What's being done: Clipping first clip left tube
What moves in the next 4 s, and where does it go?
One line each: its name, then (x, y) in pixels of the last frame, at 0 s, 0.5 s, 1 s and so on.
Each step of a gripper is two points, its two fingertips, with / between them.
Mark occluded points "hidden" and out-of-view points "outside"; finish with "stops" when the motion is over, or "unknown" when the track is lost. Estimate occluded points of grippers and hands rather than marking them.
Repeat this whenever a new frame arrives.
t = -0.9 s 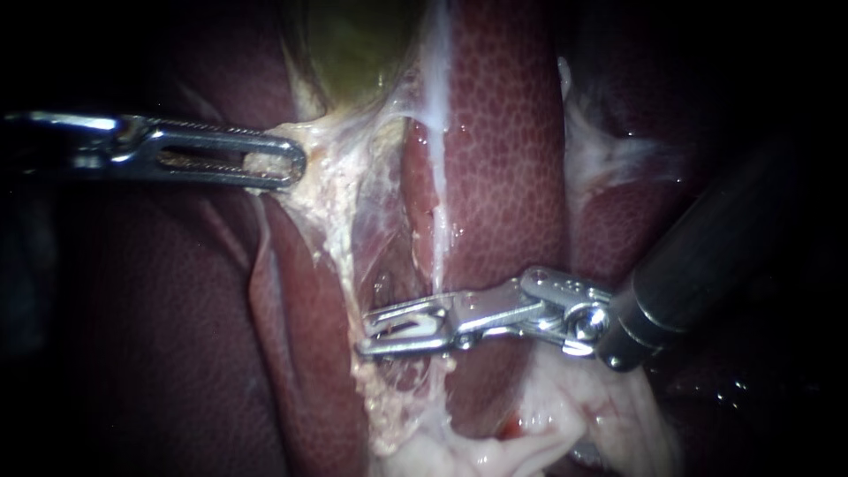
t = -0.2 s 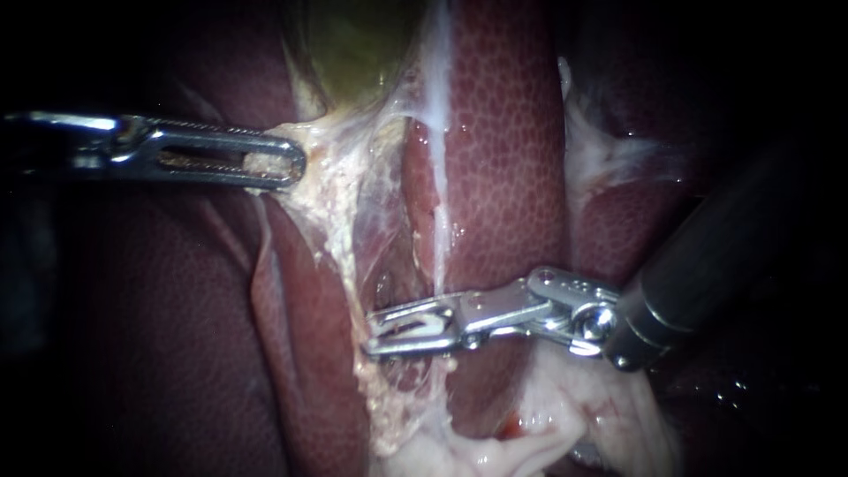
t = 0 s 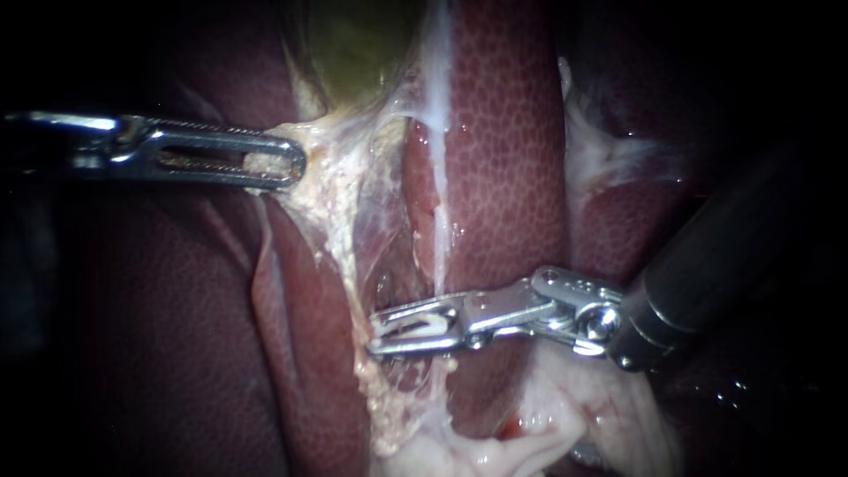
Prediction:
white surgical clip: (412, 329) (435, 315) (421, 317) (400, 334) (380, 354) (368, 364) (355, 374) (344, 375) (335, 369)
pale tissue tube: (356, 309) (358, 309) (358, 309) (355, 310) (346, 313) (343, 313) (339, 314) stops
right gripper: (374, 317)/(370, 350) (392, 306)/(395, 335) (382, 294)/(388, 351) (364, 310)/(364, 369) (349, 328)/(345, 390) (332, 339)/(333, 401) (314, 351)/(321, 412) (302, 352)/(311, 412) (293, 347)/(301, 405)

